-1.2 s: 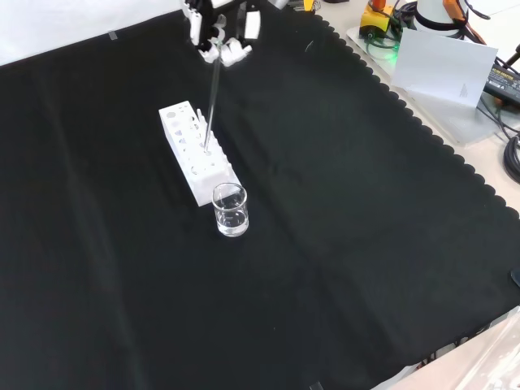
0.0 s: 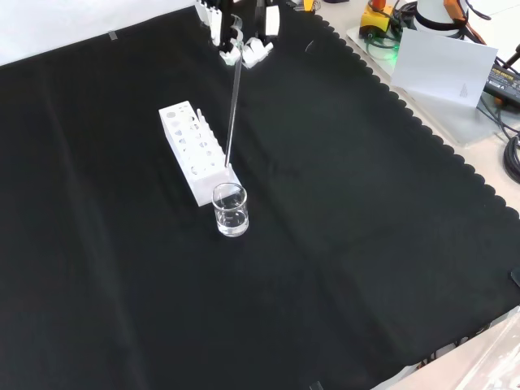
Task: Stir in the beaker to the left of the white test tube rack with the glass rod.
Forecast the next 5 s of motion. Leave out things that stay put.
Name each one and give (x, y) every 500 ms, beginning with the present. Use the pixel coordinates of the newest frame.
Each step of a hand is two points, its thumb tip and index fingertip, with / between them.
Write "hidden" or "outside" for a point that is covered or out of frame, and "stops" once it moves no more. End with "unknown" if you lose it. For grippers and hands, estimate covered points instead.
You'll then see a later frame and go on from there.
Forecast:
glass rod: (234, 105) (240, 119) (241, 134) (231, 145) (228, 151) (234, 161) (240, 171) (229, 174) (219, 178) (221, 175) (231, 177)
five-fingered robot hand: (247, 58)/(232, 59) (252, 74)/(238, 77) (250, 89)/(237, 93) (238, 102)/(225, 106) (233, 110)/(221, 115) (239, 122)/(227, 127) (244, 133)/(233, 139) (232, 138)/(220, 143) (219, 142)/(207, 148) (221, 137)/(210, 143) (234, 141)/(222, 147)

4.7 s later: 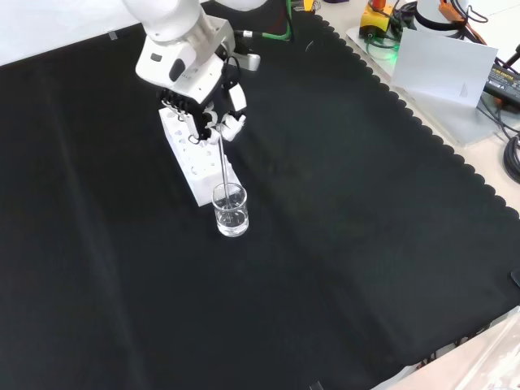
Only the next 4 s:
glass rod: (225, 171) (236, 180) (223, 186) (210, 178) (220, 175) (228, 175) (215, 175) (210, 171) (214, 165)
five-fingered robot hand: (226, 133)/(214, 139) (239, 145)/(227, 152) (225, 151)/(214, 158) (206, 141)/(195, 148) (219, 137)/(207, 144) (228, 136)/(217, 143) (211, 137)/(199, 144) (204, 132)/(193, 138) (210, 124)/(199, 129)

